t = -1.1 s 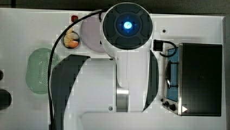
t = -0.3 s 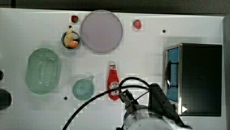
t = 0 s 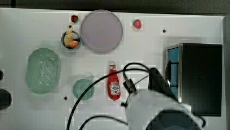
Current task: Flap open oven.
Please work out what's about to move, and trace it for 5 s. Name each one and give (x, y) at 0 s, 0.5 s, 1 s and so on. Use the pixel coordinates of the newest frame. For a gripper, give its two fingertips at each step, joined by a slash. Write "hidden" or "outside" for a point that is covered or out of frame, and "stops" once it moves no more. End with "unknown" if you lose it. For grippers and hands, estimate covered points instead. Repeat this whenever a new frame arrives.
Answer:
blue oven door with black handle: (173, 75) (173, 75) (173, 75) (173, 75) (173, 75) (173, 75) (172, 75) (162, 73) (154, 73) stops
robot gripper: (152, 115)/(164, 107) (171, 102)/(184, 95) (176, 92)/(190, 87) (171, 83)/(185, 80) (165, 80)/(180, 78) (165, 77)/(176, 76) (164, 74)/(170, 74) (153, 73)/(158, 73) (140, 74)/(144, 73) (138, 75)/(142, 74) (129, 67)/(140, 67)

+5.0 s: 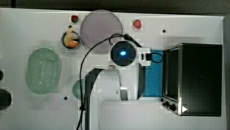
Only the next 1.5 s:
robot gripper: (128, 66)/(139, 66) (147, 69)/(160, 66) (156, 73)/(169, 70) (148, 64)/(161, 61)

